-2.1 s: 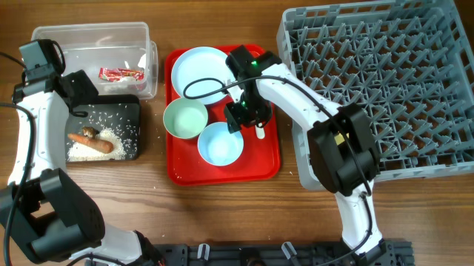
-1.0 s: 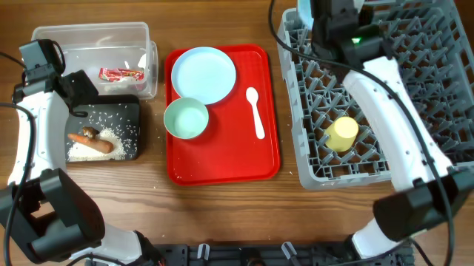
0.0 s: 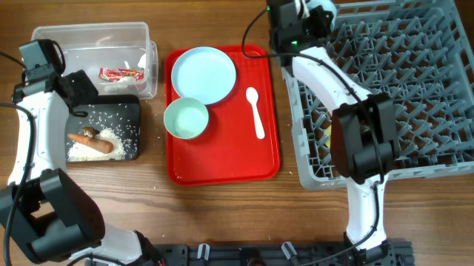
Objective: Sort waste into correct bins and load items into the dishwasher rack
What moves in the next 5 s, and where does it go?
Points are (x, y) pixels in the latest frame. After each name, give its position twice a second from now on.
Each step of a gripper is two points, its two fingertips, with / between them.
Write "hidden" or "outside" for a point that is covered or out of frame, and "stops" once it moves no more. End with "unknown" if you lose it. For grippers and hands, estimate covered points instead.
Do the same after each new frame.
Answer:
light blue bowl: (321, 13) (312, 22) (305, 30) stops
mint green bowl: (186, 118) (186, 118) (186, 118) (186, 118) (186, 118) (194, 116) (297, 62) (356, 41) (346, 57) (334, 65) (320, 78)
robot's right gripper: (330, 16)/(331, 16) (313, 34)/(331, 18) (283, 32)/(306, 13) (205, 99)/(228, 91) (201, 118)/(215, 117) (209, 118)/(210, 118) (322, 39)/(322, 39) (368, 42)/(368, 42) (350, 50)/(350, 49) (339, 55)/(339, 55) (311, 71)/(326, 46)

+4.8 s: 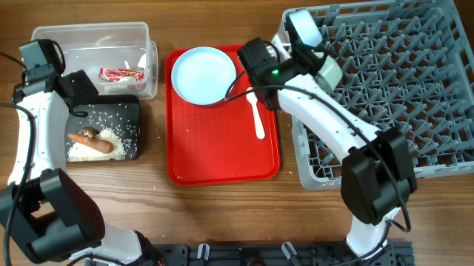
mint green bowl: (325, 75) (315, 82) stops
white plastic spoon: (256, 112) (256, 112) (256, 112) (256, 112) (256, 112) (256, 114) (247, 113) (278, 83) (326, 85) (376, 96) (369, 114)
robot's right gripper: (317, 66)/(327, 51) (290, 71)/(312, 44) (225, 86)/(251, 68) (244, 82)/(257, 80) (249, 87)/(265, 89) (244, 94)/(256, 97) (247, 97)/(248, 97) (264, 63)/(265, 63) (406, 64)/(407, 65) (399, 80)/(403, 87) (370, 50)/(389, 65)

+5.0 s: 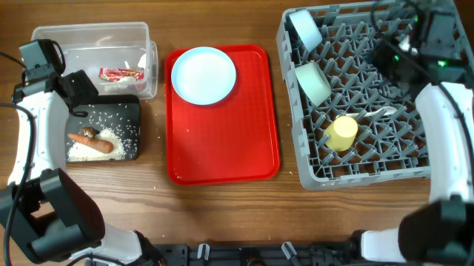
light blue plate: (204, 75) (204, 75) (204, 75) (207, 82) (346, 13) (359, 25) (362, 34) (357, 42) (353, 49) stops
robot's right gripper: (370, 50)/(389, 65) (216, 67)/(234, 68) (223, 87)/(232, 90) (239, 81)/(239, 81) (413, 9)/(413, 9) (398, 12)/(398, 11) (382, 10)/(382, 10) (356, 20)/(394, 2) (281, 79)/(317, 47) (315, 68)/(359, 55) (333, 134)/(372, 131)

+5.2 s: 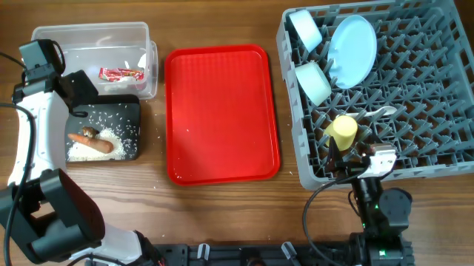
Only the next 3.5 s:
robot's left gripper: (48, 109)/(84, 91) (48, 109)/(84, 91) (48, 109)/(84, 91) (87, 63)/(138, 55) (111, 110)/(152, 106) (110, 135)/(148, 130) (120, 142)/(157, 139) (120, 142)/(157, 139)

